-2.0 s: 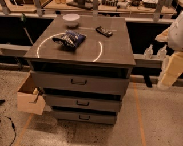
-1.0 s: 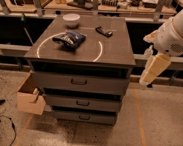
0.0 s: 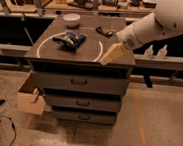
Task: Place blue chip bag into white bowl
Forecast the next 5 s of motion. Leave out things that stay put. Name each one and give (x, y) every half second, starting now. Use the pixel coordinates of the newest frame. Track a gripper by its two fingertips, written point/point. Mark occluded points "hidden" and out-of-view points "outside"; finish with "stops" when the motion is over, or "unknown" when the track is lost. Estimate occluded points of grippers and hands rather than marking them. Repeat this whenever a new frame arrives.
blue chip bag: (70, 39) (70, 39) (70, 39) (70, 39) (70, 39) (70, 39) (70, 39) (70, 39) (70, 37) (69, 32) (68, 22)
robot gripper: (102, 62)/(117, 34) (93, 57)/(110, 32) (88, 57)/(106, 31) (81, 56)/(99, 30) (76, 55)/(94, 30) (72, 54)/(89, 31) (69, 53)/(86, 32) (70, 47)/(78, 36) (72, 41)/(76, 36) (72, 33)/(75, 30) (70, 20)/(74, 17)

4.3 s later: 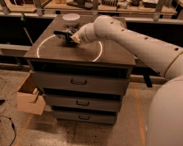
blue chip bag: (69, 35) (68, 25) (67, 15) (65, 7) (60, 6) (60, 4) (61, 2) (64, 1) (65, 2) (65, 3) (65, 4)
robot gripper: (72, 37)/(76, 34) (71, 24)/(75, 21) (70, 11)/(73, 9) (67, 2)/(71, 0) (62, 1)/(66, 0) (60, 1)/(65, 0) (61, 1)/(66, 0) (64, 1)/(68, 0) (65, 1)/(70, 0) (66, 2)/(70, 1) (66, 3)/(70, 1)

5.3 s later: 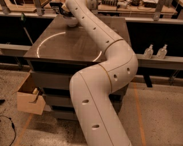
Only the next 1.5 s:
blue chip bag: (65, 9) (66, 12) stops
robot gripper: (63, 8)/(74, 1) (61, 13)/(78, 1) (64, 15)/(82, 1) (68, 14)/(86, 0)

